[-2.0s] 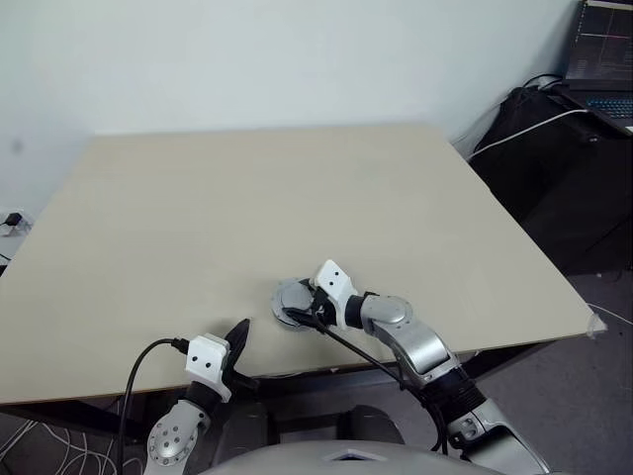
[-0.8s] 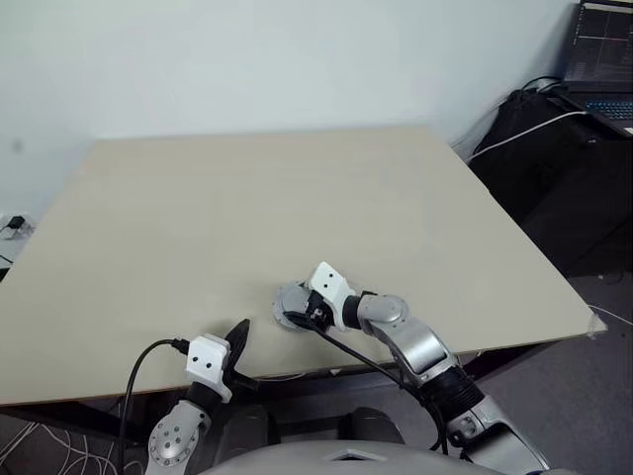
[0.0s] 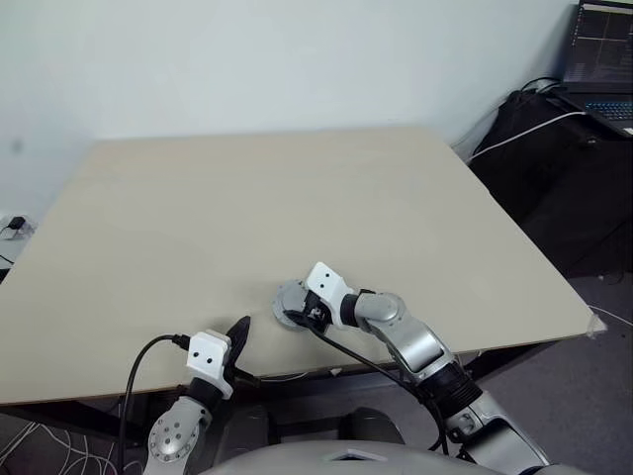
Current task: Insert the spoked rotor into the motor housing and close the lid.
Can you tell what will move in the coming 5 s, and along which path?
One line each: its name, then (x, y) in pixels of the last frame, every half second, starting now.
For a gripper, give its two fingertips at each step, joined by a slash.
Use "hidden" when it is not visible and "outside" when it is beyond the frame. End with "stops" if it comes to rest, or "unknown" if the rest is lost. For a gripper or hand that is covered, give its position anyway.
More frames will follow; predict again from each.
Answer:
left gripper: (249, 316)/(209, 332) (263, 295)/(227, 295) (277, 288)/(250, 285) (284, 294)/(271, 294) (285, 293)/(280, 293) (286, 293)/(280, 293) (286, 293)/(280, 293) (285, 292)/(279, 293) (283, 292)/(277, 292) stops
right gripper: (283, 312)/(301, 284) (283, 312)/(301, 284) (283, 312)/(301, 284) (284, 312)/(302, 283) (296, 309)/(317, 279) (307, 304)/(326, 284) (312, 301)/(323, 297) (304, 301)/(314, 308) (299, 300)/(308, 313) (296, 300)/(305, 314) (303, 307)/(309, 316)

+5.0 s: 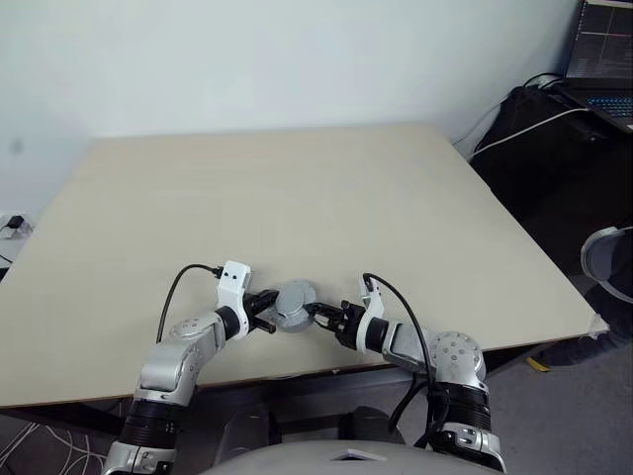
round grey motor housing with lid: (294, 306) (292, 307) (301, 298) (287, 286) (270, 285) (256, 303) (254, 304) (249, 302) (221, 279) (206, 259) (205, 249)
left gripper: (279, 292)/(274, 292) (277, 298)/(271, 298) (255, 292)/(253, 299) (254, 293)/(255, 303) (254, 293)/(255, 308) (259, 287)/(257, 307) (256, 289)/(255, 307) (251, 288)/(250, 305) (223, 266)/(222, 282) (207, 244)/(207, 262) (206, 233)/(207, 252)
right gripper: (303, 307)/(309, 316) (303, 308)/(309, 317) (312, 299)/(316, 309) (299, 287)/(306, 298) (284, 285)/(292, 297) (271, 302)/(279, 313) (270, 302)/(278, 314) (292, 284)/(302, 296) (301, 295)/(323, 284) (310, 298)/(341, 272) (320, 300)/(352, 276)

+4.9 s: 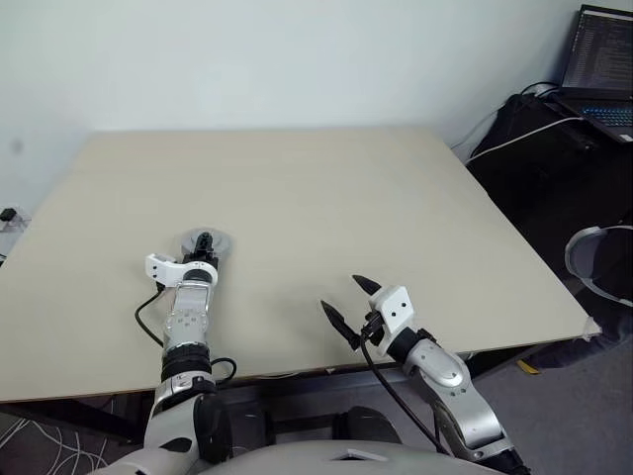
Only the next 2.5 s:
left gripper: (206, 233)/(207, 250) (206, 237)/(206, 257) (207, 252)/(202, 272) (221, 271)/(199, 283) (234, 290)/(196, 294) (247, 296)/(204, 295)
right gripper: (320, 300)/(352, 275) (319, 302)/(350, 278) (319, 304)/(350, 281) (325, 299)/(358, 279) (331, 295)/(366, 277) (335, 293)/(372, 276)

